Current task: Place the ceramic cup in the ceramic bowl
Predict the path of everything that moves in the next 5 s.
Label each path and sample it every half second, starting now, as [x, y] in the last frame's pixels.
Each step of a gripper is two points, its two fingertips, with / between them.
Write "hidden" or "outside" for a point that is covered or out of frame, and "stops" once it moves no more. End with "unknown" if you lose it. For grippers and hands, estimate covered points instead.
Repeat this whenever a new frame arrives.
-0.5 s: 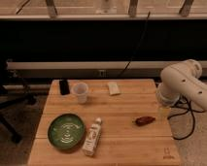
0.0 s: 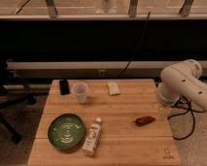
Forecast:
robot's right gripper: [160, 120]/[154, 97] [160, 120]/[154, 97] [160, 120]/[154, 97] [154, 113]/[147, 91] [150, 109]/[142, 87] [145, 106]/[136, 84] [143, 104]/[134, 82] [138, 102]/[128, 80] [135, 100]/[124, 80] [133, 99]/[121, 79] [130, 98]/[117, 79]

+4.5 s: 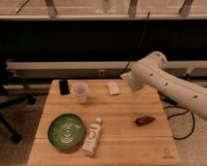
robot's right gripper: [133, 99]/[121, 79] [130, 98]/[117, 79] [126, 97]/[113, 79] [124, 97]/[110, 80] [121, 97]/[107, 80] [118, 97]/[104, 81] [114, 98]/[99, 82] [113, 98]/[97, 83] [111, 98]/[95, 85] [109, 99]/[92, 86] [108, 99]/[90, 87]

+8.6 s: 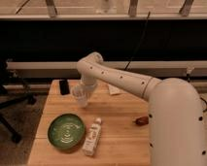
translucent white cup: [80, 96] [76, 97] [73, 100] [71, 102] [70, 104] [70, 106] [69, 108] [69, 110] [68, 112] [68, 115] [67, 117]
robot's right gripper: [87, 99]/[86, 99] [85, 101]/[84, 100] [83, 102]/[81, 102] [81, 105]/[79, 105] [80, 107]/[78, 107] [79, 109]/[78, 109] [78, 111]/[77, 111] [77, 112]/[76, 112] [77, 113]/[75, 113] [76, 114]/[75, 114] [76, 116]/[74, 116]

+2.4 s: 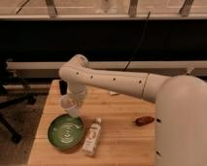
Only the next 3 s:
translucent white cup: [70, 106] [69, 108] [69, 110] [68, 112] [68, 114] [67, 116] [67, 118]
robot's right gripper: [79, 109]/[78, 109] [78, 110]/[77, 110] [78, 112]/[76, 112] [77, 113]/[75, 113] [76, 114]/[75, 114] [76, 116]/[75, 116] [81, 119]/[69, 120]

